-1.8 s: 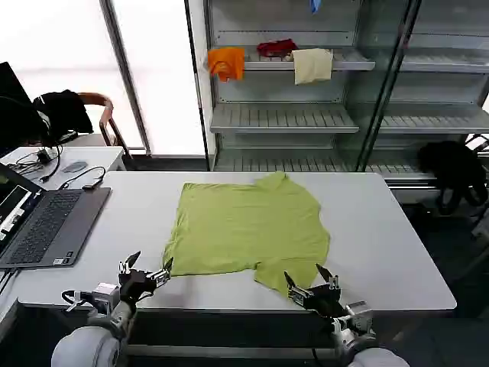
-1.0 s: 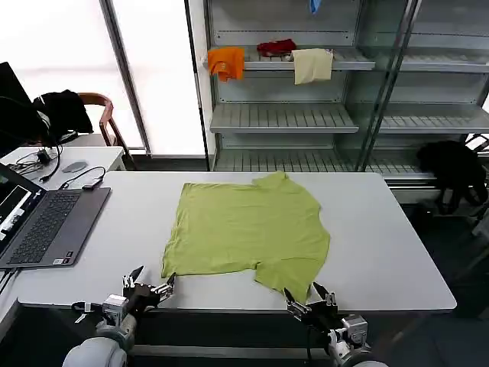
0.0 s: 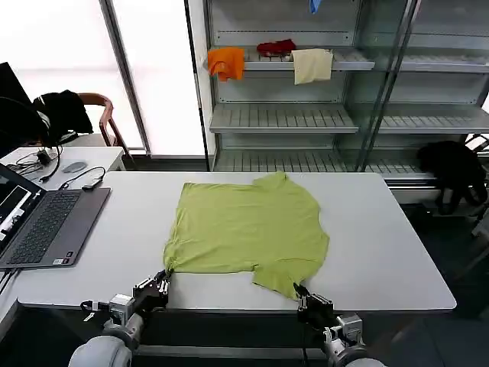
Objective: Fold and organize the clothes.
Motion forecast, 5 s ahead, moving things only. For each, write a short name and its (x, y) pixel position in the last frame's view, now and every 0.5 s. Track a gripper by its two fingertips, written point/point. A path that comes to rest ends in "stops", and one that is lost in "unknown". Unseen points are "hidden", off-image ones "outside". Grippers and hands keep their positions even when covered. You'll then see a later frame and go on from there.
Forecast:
green t-shirt: (249, 230) (249, 225) (249, 220) (248, 214) (247, 212) (247, 212) (247, 212) (246, 212) (246, 212) (245, 213) (244, 216)
robot's left gripper: (170, 273)/(170, 273) (171, 258)/(171, 258) (173, 238)/(173, 238) (173, 227)/(173, 227) (173, 225)/(173, 225) (160, 221)/(184, 223) (156, 216)/(181, 218) (164, 229)/(188, 232) (165, 234)/(188, 236) (176, 239)/(176, 239) (175, 241)/(175, 241)
robot's right gripper: (292, 278)/(292, 278) (293, 261)/(293, 261) (292, 233)/(292, 233) (291, 212)/(291, 212) (289, 204)/(289, 204) (273, 200)/(296, 196) (280, 198)/(303, 193) (299, 217)/(323, 214) (317, 229)/(317, 229) (317, 232)/(317, 232) (316, 237)/(316, 237)

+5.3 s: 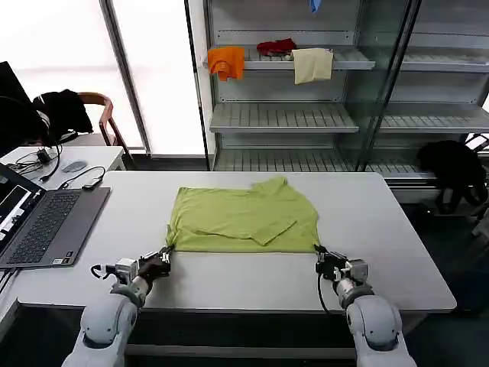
green t-shirt: (244, 218) (239, 235) (233, 249) (230, 252) stops
robot's left gripper: (173, 246)/(173, 246) (163, 264)/(163, 264) (144, 280)/(156, 281) (123, 281)/(152, 282) (125, 247)/(152, 249) (149, 218)/(174, 220) (158, 209)/(180, 212) (156, 214)/(175, 216) (165, 217)/(167, 217) (168, 216)/(168, 216) (166, 213)/(166, 213)
robot's right gripper: (314, 245)/(314, 245) (310, 265)/(310, 265) (296, 284)/(321, 276) (297, 276)/(324, 269) (285, 236)/(311, 230) (272, 206)/(296, 202) (265, 201)/(287, 198) (268, 204)/(280, 202) (269, 208)/(269, 208) (264, 206)/(264, 206) (269, 205)/(269, 205)

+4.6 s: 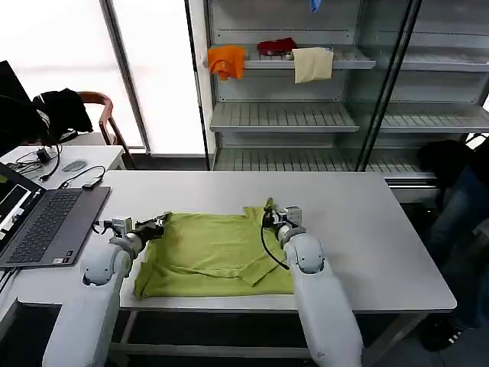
green t-shirt: (228, 252) (228, 254) (228, 258) (228, 263) (228, 266) (228, 267) (228, 267) (228, 267) (230, 267) (231, 267) (222, 265)
robot's left gripper: (168, 215)/(168, 215) (166, 214)/(166, 214) (163, 224)/(163, 224) (161, 232)/(161, 232) (165, 242)/(165, 242) (154, 241)/(177, 249) (147, 241)/(172, 249) (140, 246)/(167, 248) (145, 257)/(166, 255) (158, 259)/(158, 259) (157, 256)/(157, 256)
robot's right gripper: (263, 204)/(263, 204) (274, 208)/(274, 208) (281, 219)/(281, 219) (279, 233)/(279, 233) (280, 241)/(285, 240) (277, 247)/(301, 239) (294, 247)/(319, 238) (299, 230)/(326, 224) (299, 224)/(327, 219) (298, 220)/(326, 216) (298, 218)/(326, 214)

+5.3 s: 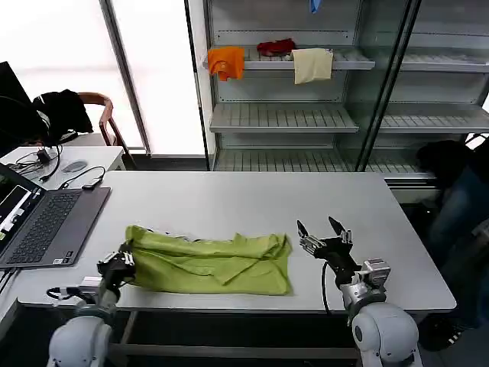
green t-shirt: (208, 262) (155, 253) (151, 253) (165, 258) (168, 259) (168, 260) (168, 260) (168, 260) (169, 260) (154, 255) (127, 246)
robot's left gripper: (136, 242)/(136, 242) (70, 211)/(70, 211) (111, 212)/(111, 212) (179, 229)/(179, 229) (192, 237)/(216, 248) (206, 246)/(231, 256) (151, 231)/(178, 235) (125, 241)/(151, 241) (130, 252)/(151, 250) (149, 252)/(150, 252) (139, 244)/(140, 244)
robot's right gripper: (297, 218)/(325, 214) (296, 223)/(323, 219) (300, 229)/(327, 225) (305, 234)/(332, 231) (305, 237)/(332, 234) (304, 237)/(331, 234) (298, 236)/(324, 233) (297, 239)/(324, 235) (298, 239)/(325, 236) (295, 240)/(321, 236) (293, 239)/(320, 235)

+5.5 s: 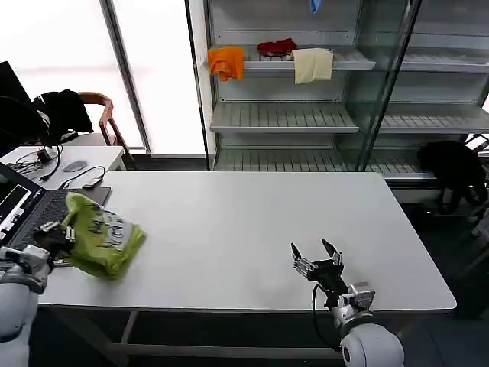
green t-shirt: (100, 237) (131, 240) (163, 242) (204, 242) (237, 242) (237, 242) (237, 242) (241, 244) (256, 247) stops
robot's left gripper: (82, 218)/(83, 218) (86, 204)/(88, 206) (178, 225)/(182, 227) (236, 220)/(242, 223) (250, 198)/(274, 211) (216, 180)/(242, 192) (163, 198)/(191, 205) (147, 215)/(175, 219) (147, 222)/(174, 226) (143, 227)/(170, 231) (138, 234)/(166, 237)
robot's right gripper: (292, 240)/(318, 236) (299, 246)/(325, 242) (314, 253)/(341, 250) (314, 249)/(341, 246) (310, 247)/(337, 244) (284, 246)/(310, 243) (267, 249)/(267, 249) (268, 251)/(268, 251) (275, 248)/(300, 248) (284, 245)/(310, 243) (292, 240)/(317, 236)

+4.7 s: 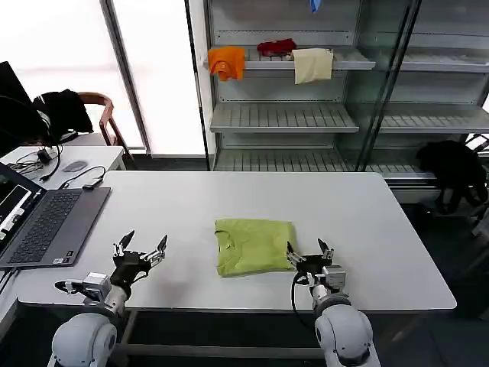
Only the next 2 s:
robot's left gripper: (139, 230)/(167, 234) (139, 234)/(167, 237) (138, 236)/(165, 239) (130, 236)/(157, 238) (126, 235)/(154, 235)
robot's right gripper: (287, 240)/(313, 237) (292, 242)/(318, 239) (292, 241)/(318, 237) (324, 230)/(352, 225) (342, 233)/(371, 228)

